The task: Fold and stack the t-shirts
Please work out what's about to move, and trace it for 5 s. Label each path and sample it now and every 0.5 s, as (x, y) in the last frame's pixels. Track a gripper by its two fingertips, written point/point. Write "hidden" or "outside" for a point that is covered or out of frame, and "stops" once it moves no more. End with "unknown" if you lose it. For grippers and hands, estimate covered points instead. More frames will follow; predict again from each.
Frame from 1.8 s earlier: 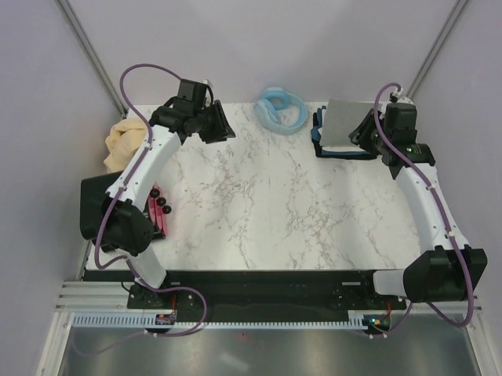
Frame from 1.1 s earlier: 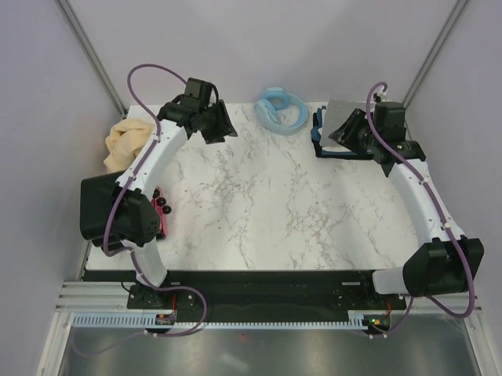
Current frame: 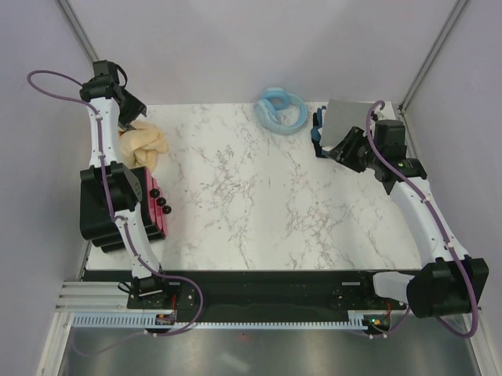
pale yellow t-shirt: (136, 146) (136, 146) (136, 146) (136, 146) (137, 146) (144, 146) (183, 169) (224, 192) (259, 211) (258, 201) (265, 203)
robot's left gripper: (135, 127)/(144, 116) (134, 138)/(144, 127) (135, 143)/(147, 133) (133, 140)/(144, 129) (140, 141)/(142, 139) (159, 136)/(159, 136) (241, 165)/(241, 165) (251, 219)/(251, 219) (286, 187)/(286, 187) (262, 175)/(262, 175) (249, 203)/(249, 203)
robot's right gripper: (328, 154)/(337, 159) (327, 163)/(336, 168) (326, 162)/(334, 167) (325, 157)/(332, 162) (325, 153)/(333, 158) (325, 155)/(332, 160) (327, 159)/(334, 163) (322, 171)/(329, 176) (321, 160)/(328, 164) (319, 164)/(327, 168) (315, 167)/(323, 171)

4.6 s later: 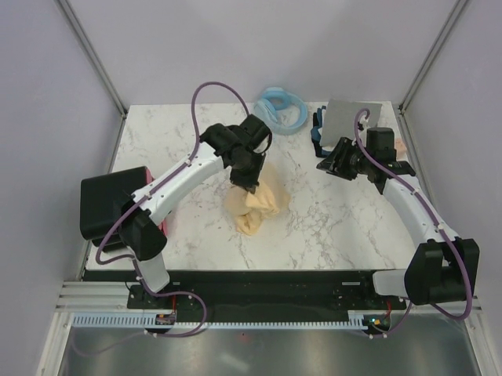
pale yellow t-shirt: (257, 199) (267, 204) (277, 209) (282, 213) (278, 212) (274, 211) stops
robot's left gripper: (253, 190)/(253, 190) (256, 202)/(256, 202) (301, 209)/(301, 209) (258, 202)/(258, 202) (241, 193)/(244, 194) (236, 190)/(243, 192) (223, 173)/(237, 176) (212, 175)/(226, 176) (210, 180)/(223, 181) stops
robot's right gripper: (318, 166)/(326, 170) (316, 164)/(325, 168) (325, 156)/(336, 160) (318, 161)/(329, 165) (307, 174)/(318, 176) (296, 207)/(308, 209) (353, 154)/(373, 159) (397, 139)/(419, 150) (393, 130)/(413, 141) (390, 134)/(407, 147) (390, 137)/(407, 151)

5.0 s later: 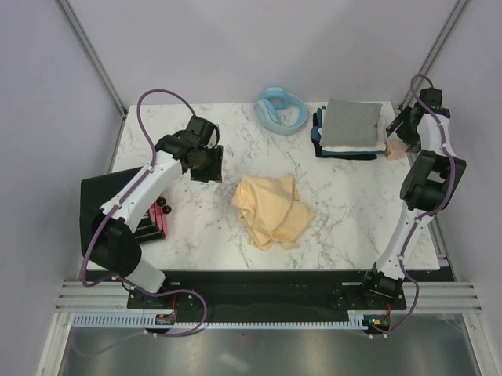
small pink cube: (395, 149) (396, 149) (397, 150) (397, 149) (396, 149) (396, 148) (395, 149) (395, 149) (395, 155) (375, 175) (354, 195)
robot's right gripper: (390, 137)/(407, 150) (390, 142)/(405, 157) (391, 142)/(404, 158) (392, 140)/(405, 157) (392, 141)/(405, 157) (392, 139)/(403, 154) (389, 143)/(401, 158) (389, 145)/(399, 158) (388, 151)/(399, 163) (384, 168)/(397, 180) (348, 190)/(363, 200)

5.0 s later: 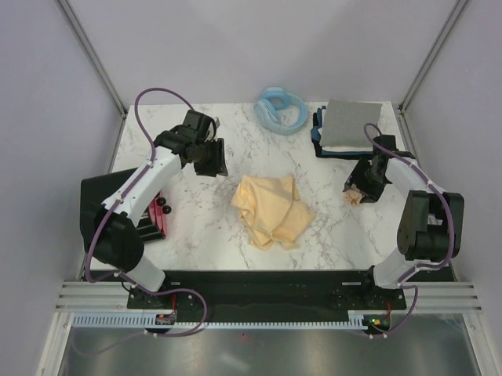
small pink cube: (354, 195) (337, 193) (336, 188) (335, 185) (330, 179) (319, 163) (309, 147) (288, 144) (281, 143) (293, 141) (298, 141)
robot's left gripper: (217, 174)/(227, 173) (218, 174)/(227, 174) (217, 175)/(227, 175) (216, 177)/(225, 176) (215, 178)/(225, 177) (214, 182)/(224, 181) (214, 182)/(224, 181) (210, 183)/(219, 182) (206, 187)/(216, 186) (205, 193)/(215, 192) (204, 192)/(213, 191)
robot's right gripper: (346, 191)/(360, 201) (329, 191)/(344, 200) (328, 187)/(342, 195) (326, 185)/(341, 193) (323, 190)/(339, 197) (323, 190)/(339, 196) (300, 159)/(317, 161) (268, 141)/(284, 142) (267, 143)/(282, 144) (291, 147)/(306, 149) (290, 147)/(304, 148)

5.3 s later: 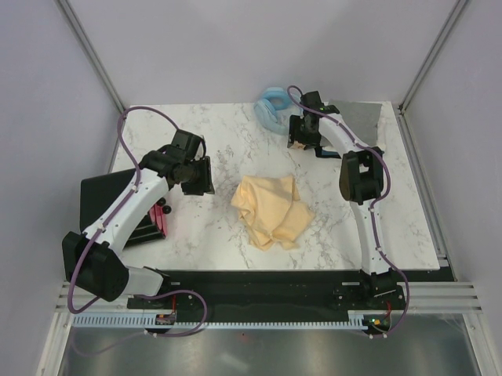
robot's left gripper: (204, 192)/(213, 191) (203, 193)/(213, 192) (203, 196)/(212, 195) (199, 173)/(210, 170) (221, 169)/(231, 165) (239, 178)/(250, 176) (246, 186)/(256, 184) (240, 185)/(251, 184) (246, 188)/(247, 188) (248, 178)/(248, 178) (263, 178)/(263, 178)
robot's right gripper: (289, 147)/(304, 148) (288, 146)/(303, 148) (288, 135)/(306, 137) (304, 151)/(325, 154) (299, 193)/(320, 194) (285, 201)/(304, 202) (287, 204)/(307, 206) (289, 204)/(308, 205) (291, 209)/(311, 211) (294, 210)/(314, 212) (309, 195)/(329, 200)

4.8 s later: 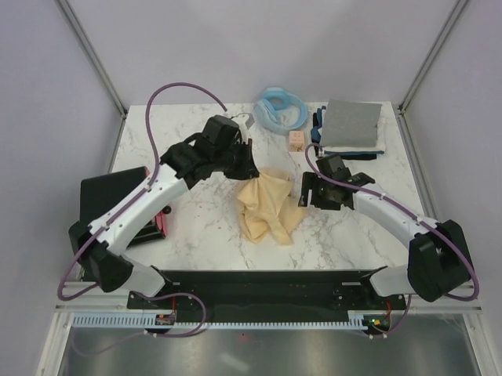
pale yellow t-shirt: (269, 205) (256, 215) (258, 221) (257, 229) (261, 226) (271, 204) (273, 195) (264, 208) (255, 221) (252, 219) (249, 217)
robot's left gripper: (258, 173)/(258, 173) (249, 166)/(249, 166) (273, 178)/(273, 178) (284, 196)/(284, 196) (290, 207)/(290, 207) (274, 139)/(274, 139) (262, 166)/(262, 166) (244, 205)/(244, 205) (249, 194)/(249, 194) (245, 184)/(245, 184) (246, 182)/(246, 182)
robot's right gripper: (300, 204)/(320, 207) (309, 188)/(329, 194) (312, 190)/(331, 195) (314, 200)/(333, 205) (320, 185)/(340, 190) (316, 196)/(334, 201) (314, 198)/(333, 204) (293, 207)/(307, 216) (271, 207)/(285, 216) (267, 214)/(282, 222) (256, 210)/(270, 214)

